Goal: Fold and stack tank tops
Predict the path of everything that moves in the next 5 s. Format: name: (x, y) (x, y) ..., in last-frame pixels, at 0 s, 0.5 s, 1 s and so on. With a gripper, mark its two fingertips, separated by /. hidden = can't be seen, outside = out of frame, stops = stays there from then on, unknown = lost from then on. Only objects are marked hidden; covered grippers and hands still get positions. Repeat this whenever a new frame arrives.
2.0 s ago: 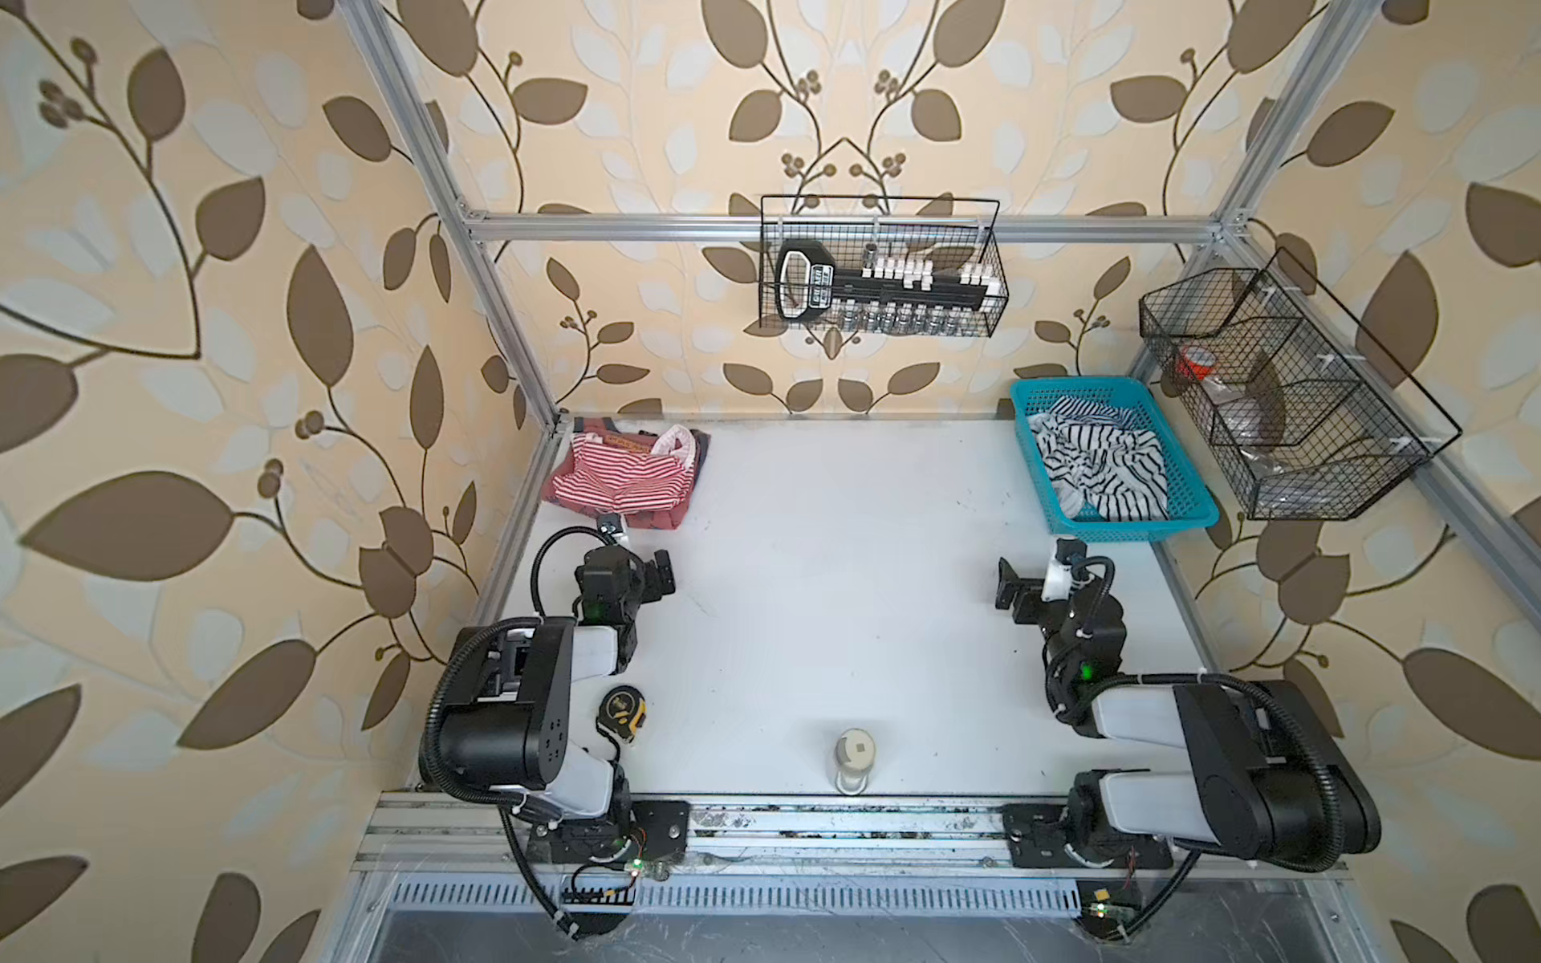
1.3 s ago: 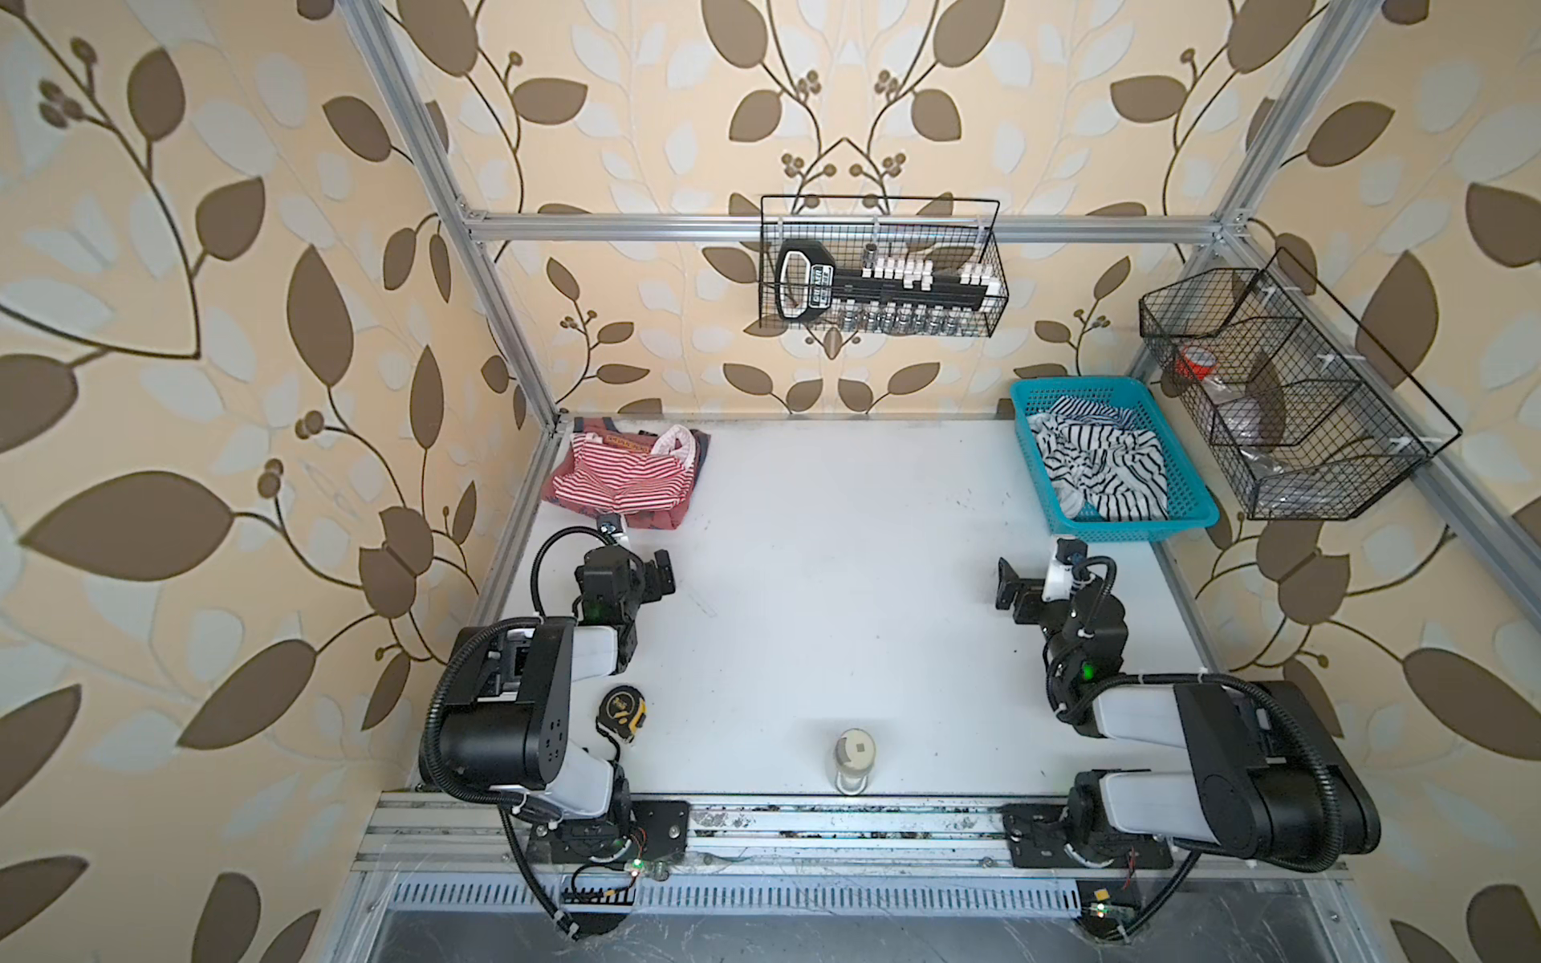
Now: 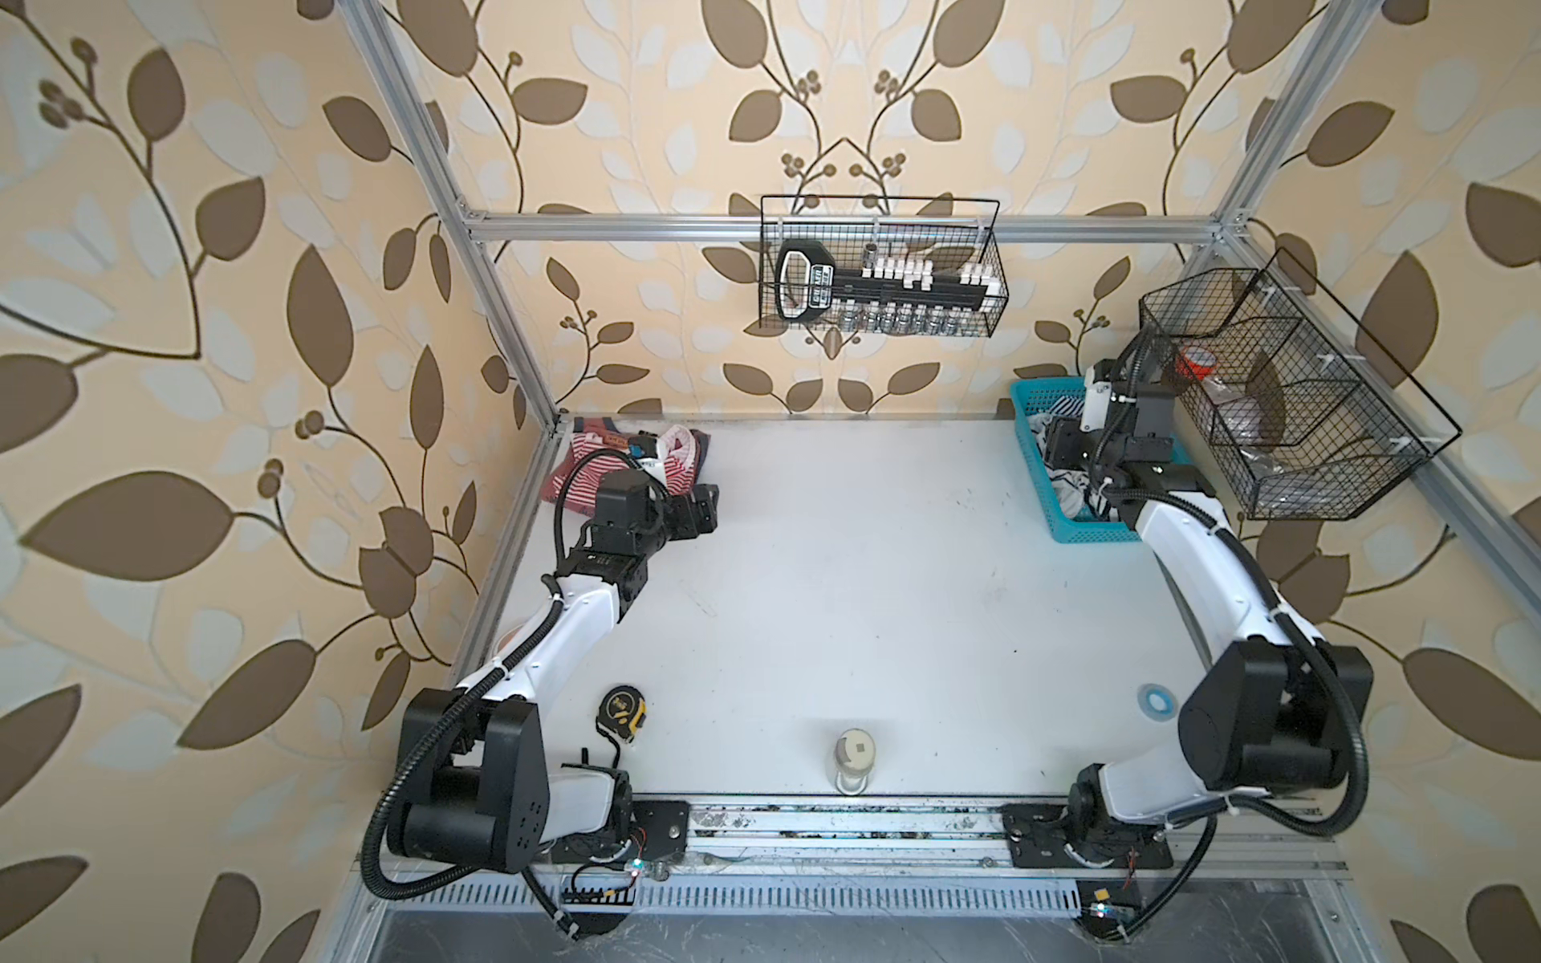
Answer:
black and white striped tank top: (1103, 469) (1103, 469) (1103, 469) (1103, 470) (1105, 471) (1107, 460) (1088, 442) (1035, 444) (946, 519) (902, 550) (870, 566)
robot's left gripper: (667, 496)/(716, 490) (709, 496)/(755, 494) (721, 501)/(765, 499) (726, 506)/(769, 504) (731, 508)/(774, 506) (738, 506)/(780, 504) (742, 504)/(784, 503) (739, 494)/(781, 494) (730, 489)/(774, 489) (709, 488)/(752, 488) (747, 516)/(782, 520)
robot's right gripper: (1050, 430)/(1086, 433) (1059, 451)/(1083, 458) (1059, 460)/(1077, 469) (1061, 474)/(1061, 474) (1091, 426)/(1092, 426) (1119, 407)/(1119, 407) (1124, 355)/(1125, 355) (1103, 310)/(1104, 310) (991, 366)/(992, 366) (827, 451)/(830, 451) (846, 474)/(870, 473)

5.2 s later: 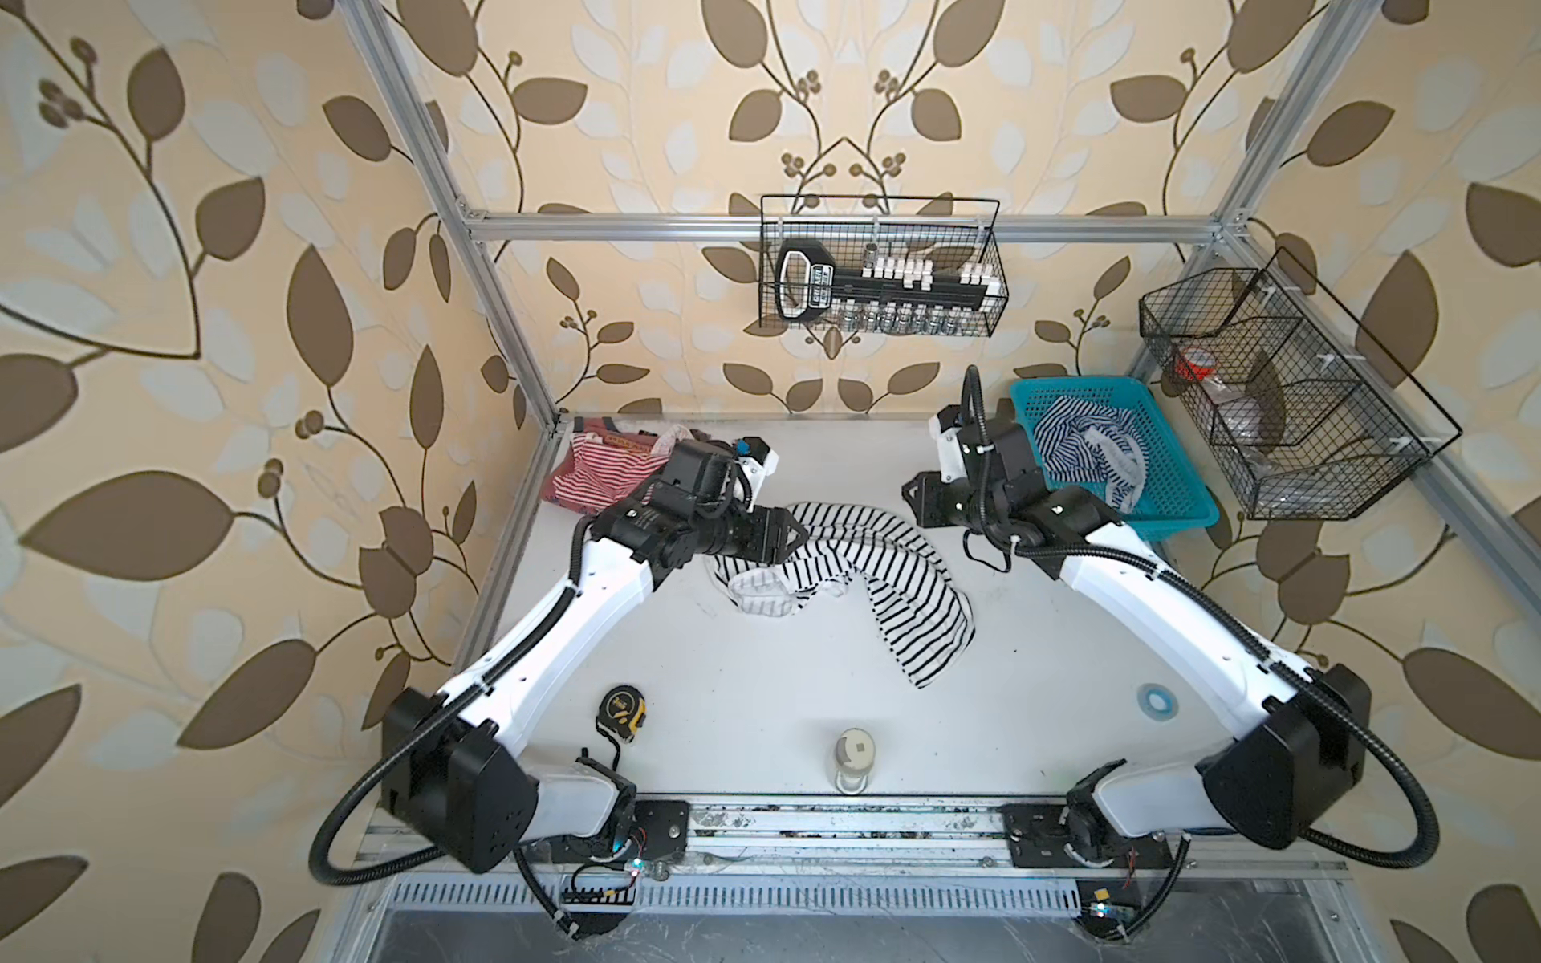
black and white striped tank top: (857, 573) (853, 573) (849, 573) (849, 576) (851, 572) (852, 568) (852, 568) (854, 551) (856, 534) (849, 527) (840, 522)
robot's left gripper: (775, 533)/(807, 538) (809, 580)/(825, 583) (804, 583)/(819, 585) (794, 525)/(812, 527) (792, 603)/(822, 611) (790, 666)/(824, 675) (807, 675)/(832, 678) (846, 629)/(846, 629) (889, 514)/(889, 514) (858, 453)/(859, 453) (858, 444)/(858, 443)
robot's right gripper: (903, 493)/(919, 492) (918, 627)/(933, 623) (887, 664)/(887, 664) (820, 623)/(832, 622) (920, 579)/(940, 583) (923, 584)/(943, 588) (925, 592)/(945, 596) (934, 592)/(954, 597) (948, 586)/(968, 590) (911, 620)/(929, 621) (872, 624)/(893, 627)

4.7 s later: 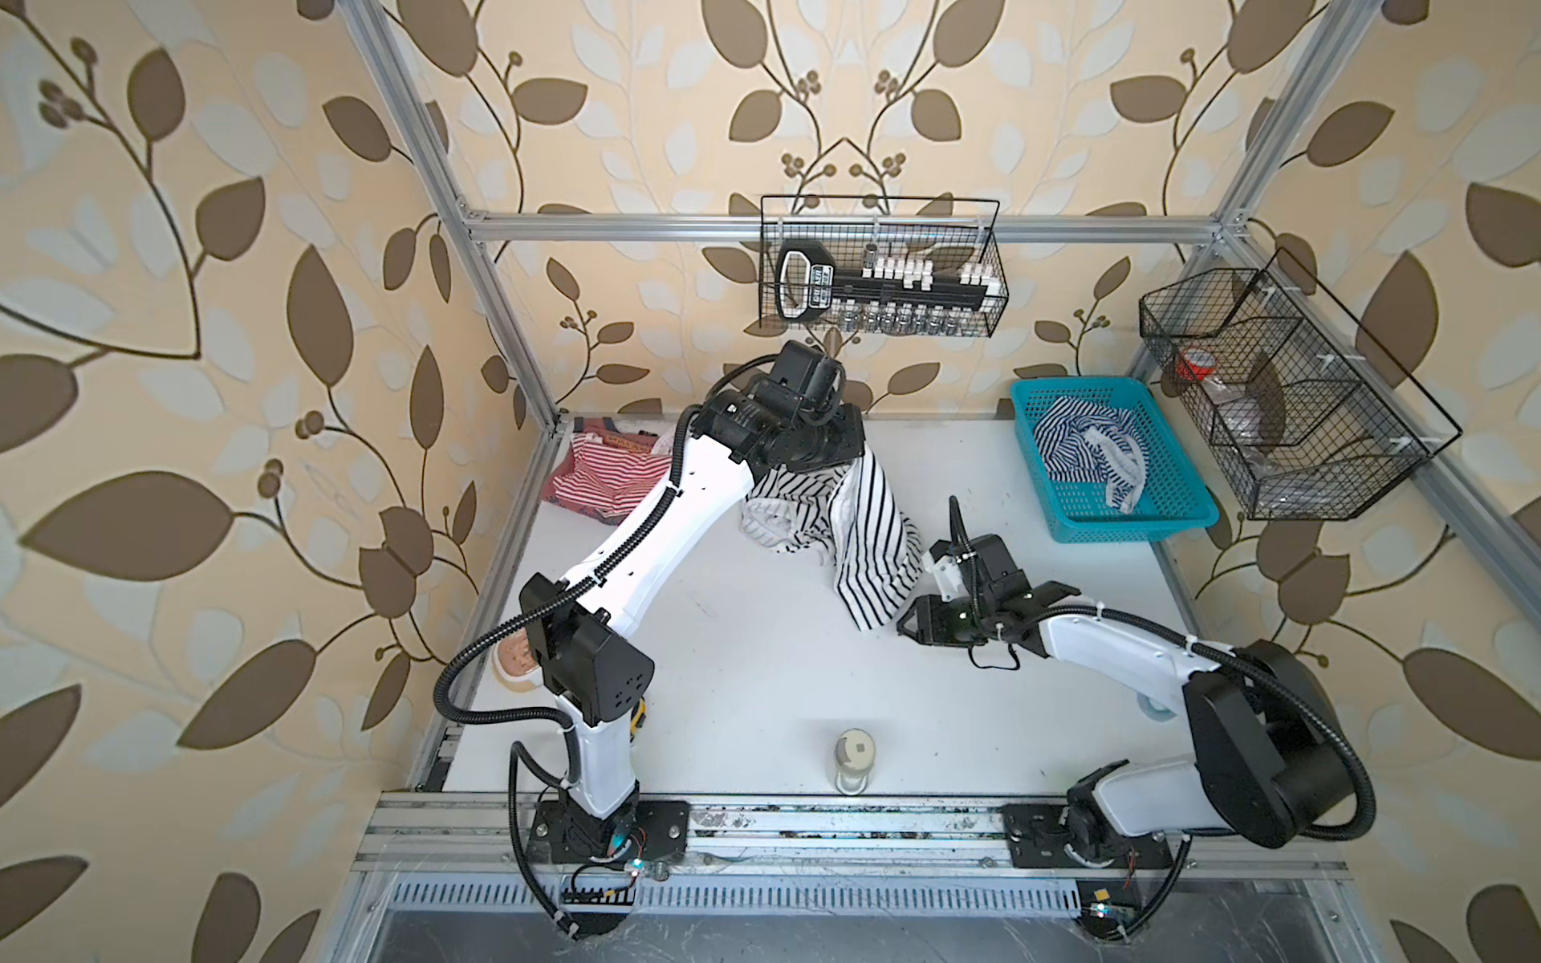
black and white striped tank top: (843, 525) (839, 521) (834, 520) (841, 537) (843, 542) (843, 543) (843, 544) (852, 547) (872, 518) (881, 527) (896, 431)
robot's left gripper: (856, 445)/(857, 445) (858, 444)/(858, 443) (842, 448)/(842, 448) (812, 528)/(813, 528) (809, 530)/(809, 530) (811, 533)/(811, 533) (810, 533)/(811, 533) (802, 536)/(803, 535) (728, 467)/(729, 466) (704, 430)/(705, 430) (758, 311)/(758, 311)
robot's right gripper: (898, 628)/(920, 630) (856, 616)/(873, 619) (889, 594)/(890, 594) (929, 619)/(938, 619) (908, 602)/(932, 604) (892, 626)/(916, 629) (897, 633)/(914, 635) (931, 610)/(932, 610) (1017, 528)/(1017, 528) (1037, 462)/(1037, 462) (1021, 324)/(1021, 324)

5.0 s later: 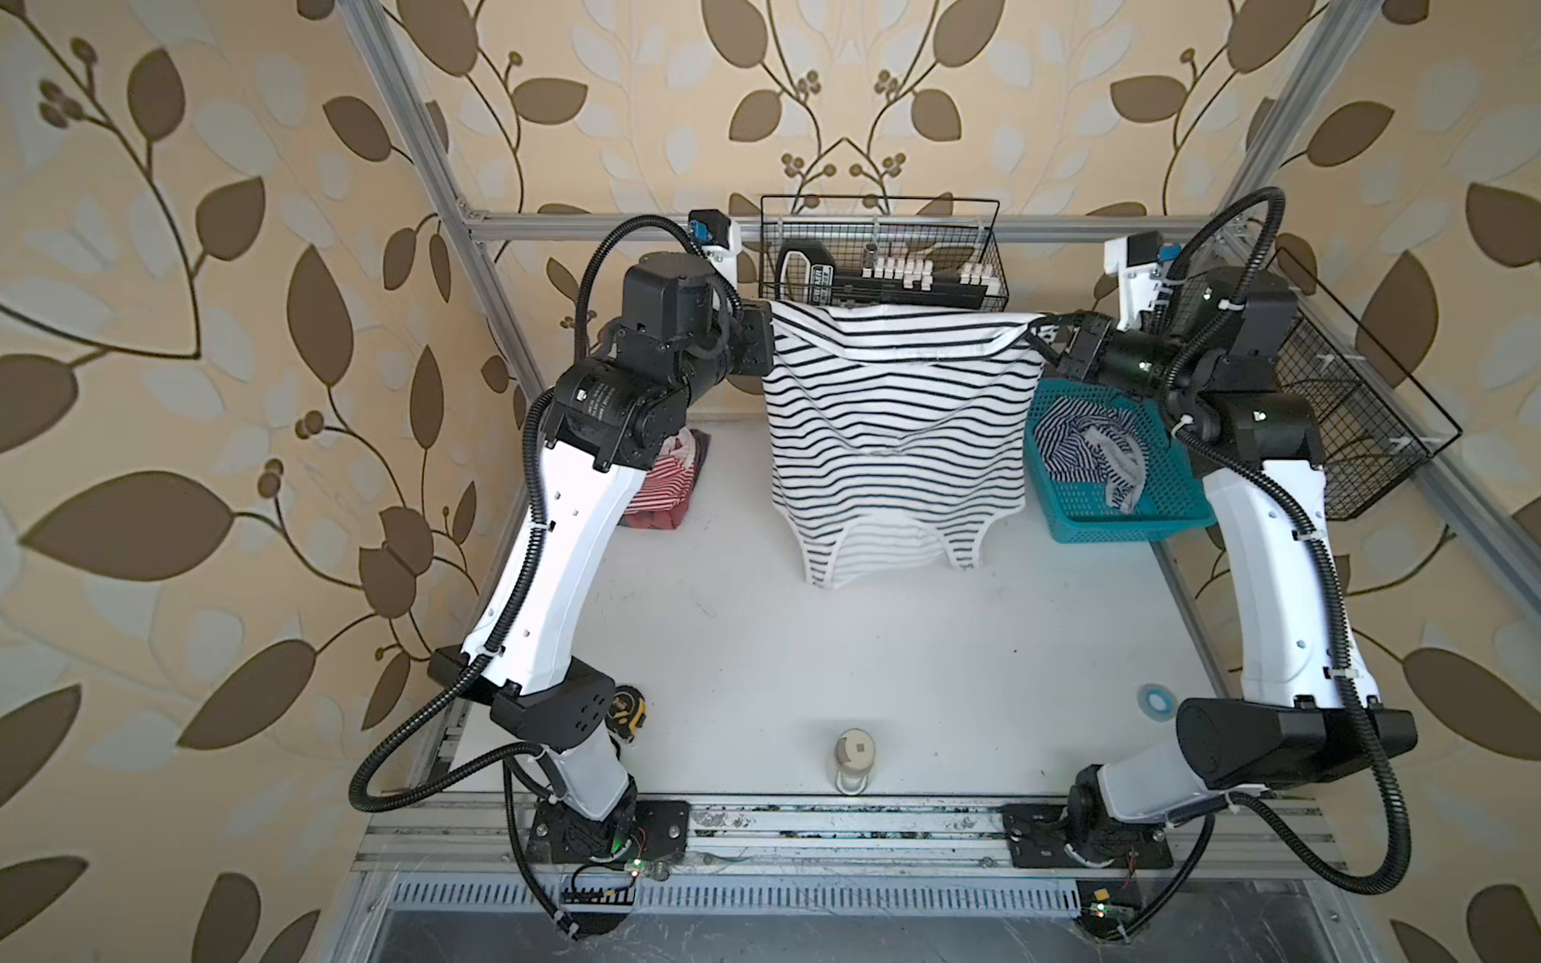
black and white striped tank top: (896, 431) (882, 501) (879, 556) (881, 573) (879, 572) (875, 569) (871, 567) (869, 566) (864, 564) (844, 560) (836, 567)
robot's left gripper: (758, 312)/(758, 312) (762, 482)/(762, 482) (758, 607)/(761, 607) (765, 585)/(789, 583) (863, 510)/(864, 510) (852, 523)/(852, 523) (832, 514)/(832, 514) (833, 514)/(833, 514) (827, 512)/(827, 512) (761, 515)/(761, 515) (744, 546)/(744, 546)
robot's right gripper: (1021, 324)/(1021, 325) (986, 497)/(986, 497) (990, 610)/(994, 611) (1003, 600)/(1018, 606) (955, 577)/(977, 587) (946, 596)/(975, 604) (955, 613)/(984, 621) (954, 590)/(974, 599) (966, 608)/(966, 608) (994, 548)/(994, 548) (984, 504)/(989, 505)

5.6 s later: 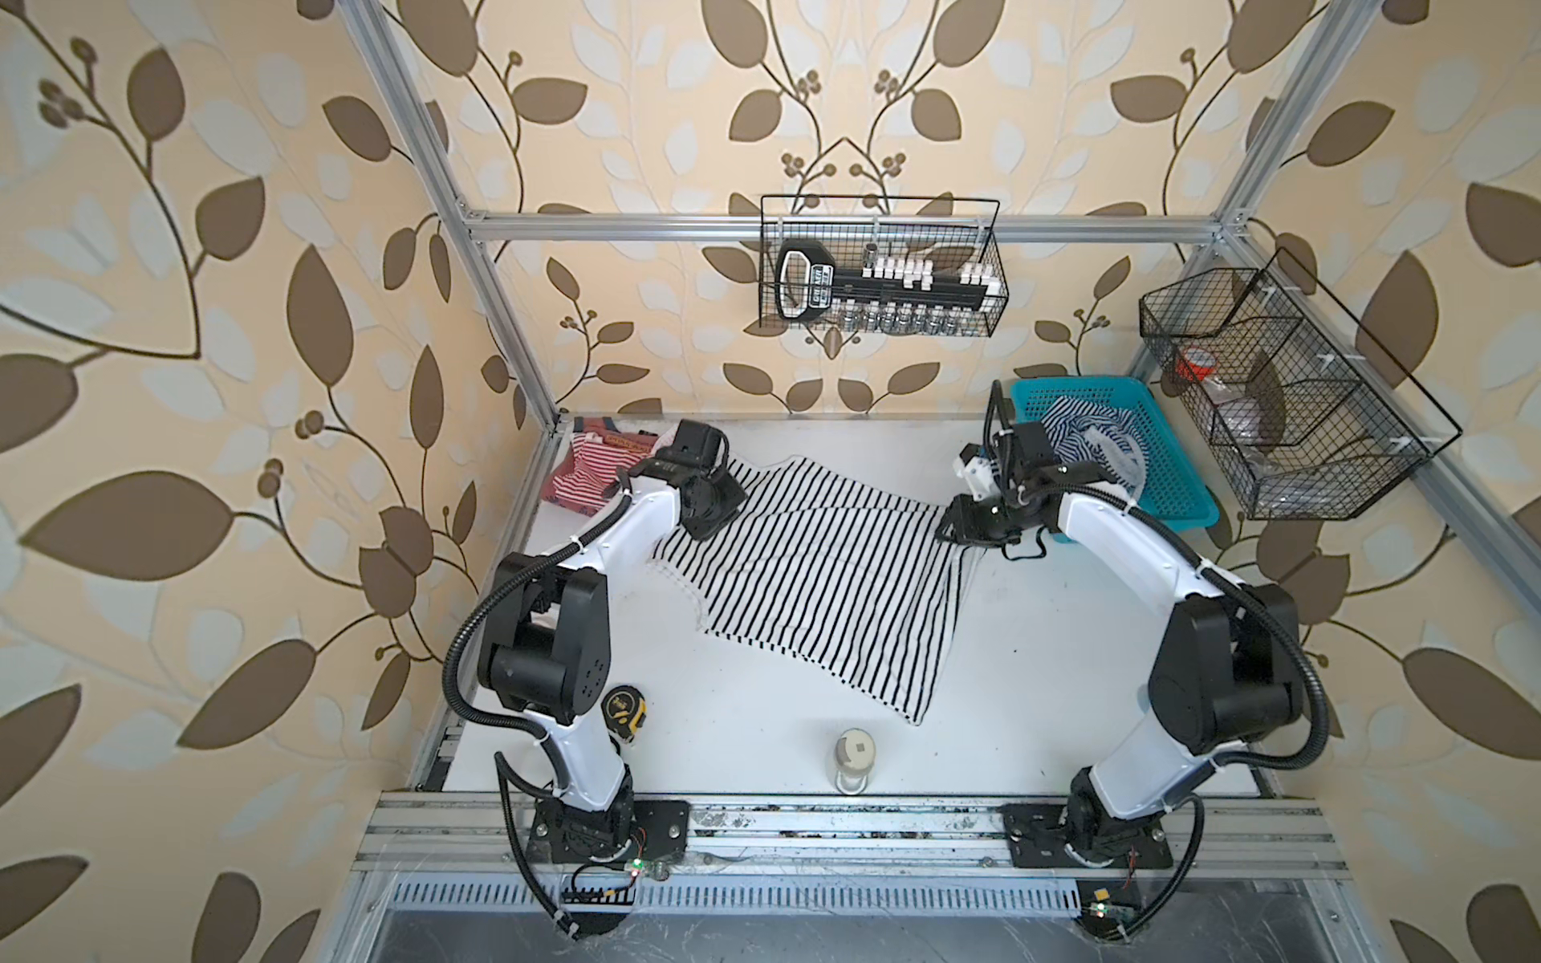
robot's left gripper: (733, 513)/(733, 512) (769, 509)/(769, 509) (771, 509)/(772, 509) (743, 521)/(743, 520) (740, 528)/(741, 527) (745, 492)/(746, 492) (741, 495)/(741, 495) (738, 487)/(739, 487) (737, 500)/(738, 500) (716, 487)/(717, 486) (709, 626)/(719, 622)
robot's right gripper: (938, 536)/(951, 537) (947, 641)/(954, 642) (936, 637)/(937, 637) (964, 627)/(964, 627) (970, 612)/(970, 612) (924, 616)/(924, 616) (926, 646)/(926, 646) (968, 634)/(968, 634) (966, 641)/(966, 641) (974, 618)/(974, 618) (962, 655)/(969, 655)

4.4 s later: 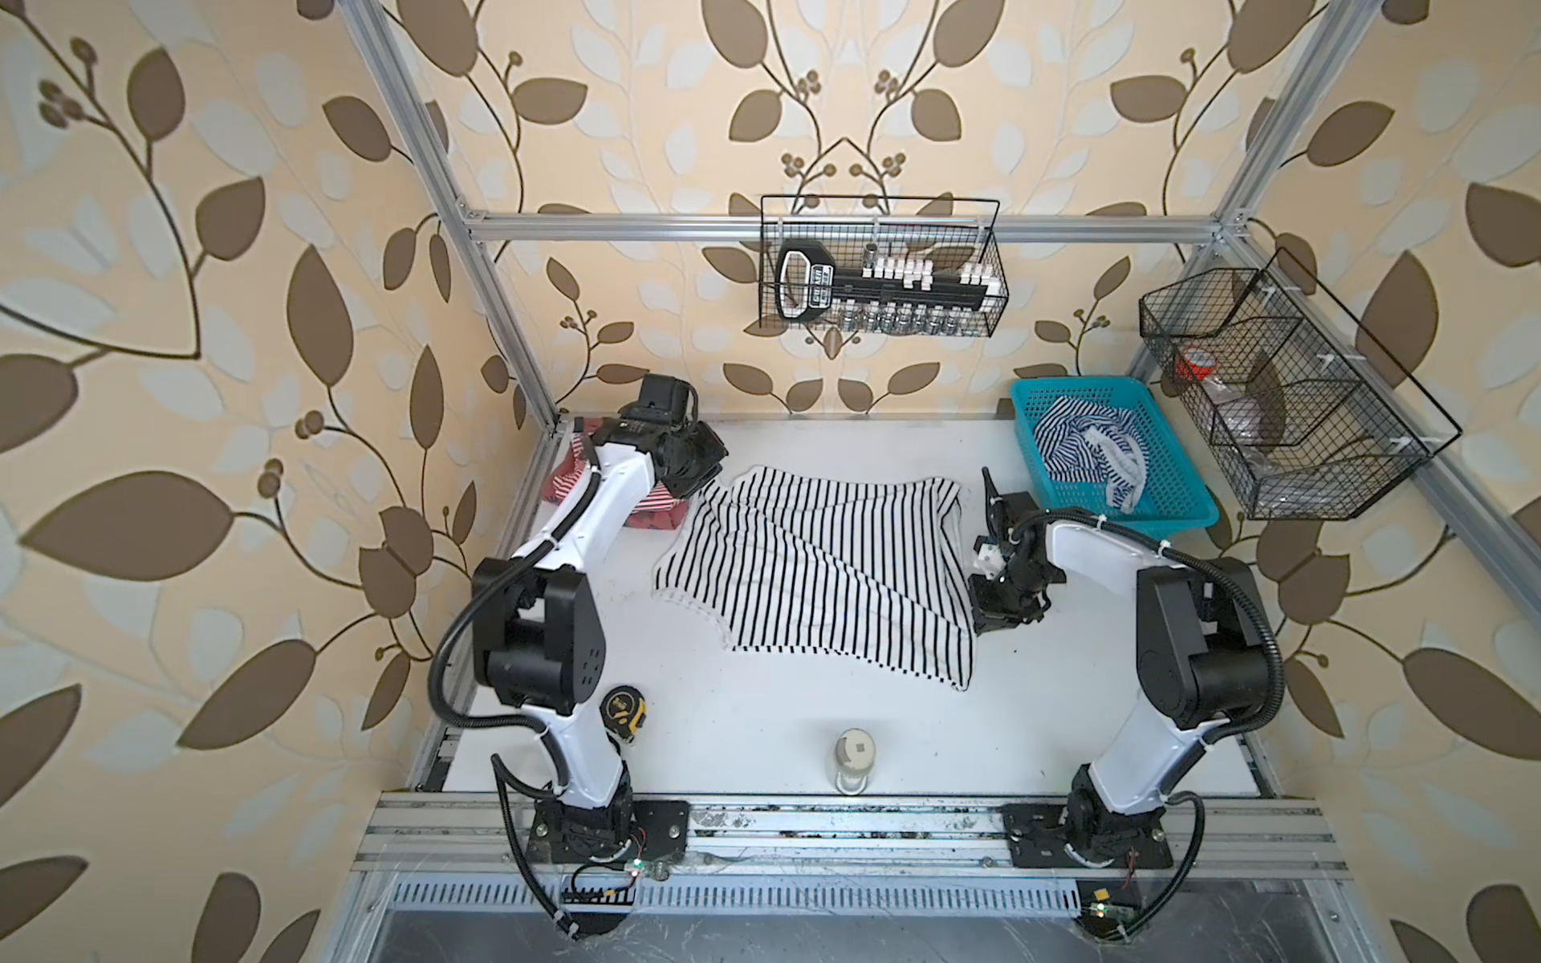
robot's left gripper: (720, 469)/(720, 469) (716, 600)/(723, 597) (709, 638)/(727, 631) (713, 651)/(729, 645) (728, 648)/(729, 648) (723, 659)/(723, 659) (723, 680)/(724, 679) (723, 685)/(723, 685) (722, 687)/(723, 687) (723, 667)/(724, 667) (738, 634)/(739, 634)
robot's right gripper: (976, 630)/(976, 630) (966, 628)/(971, 629) (959, 671)/(971, 673) (957, 679)/(974, 684) (962, 688)/(963, 688) (976, 657)/(984, 658) (975, 677)/(992, 677) (971, 708)/(988, 712) (967, 696)/(968, 696) (986, 675)/(987, 675) (974, 645)/(978, 646)

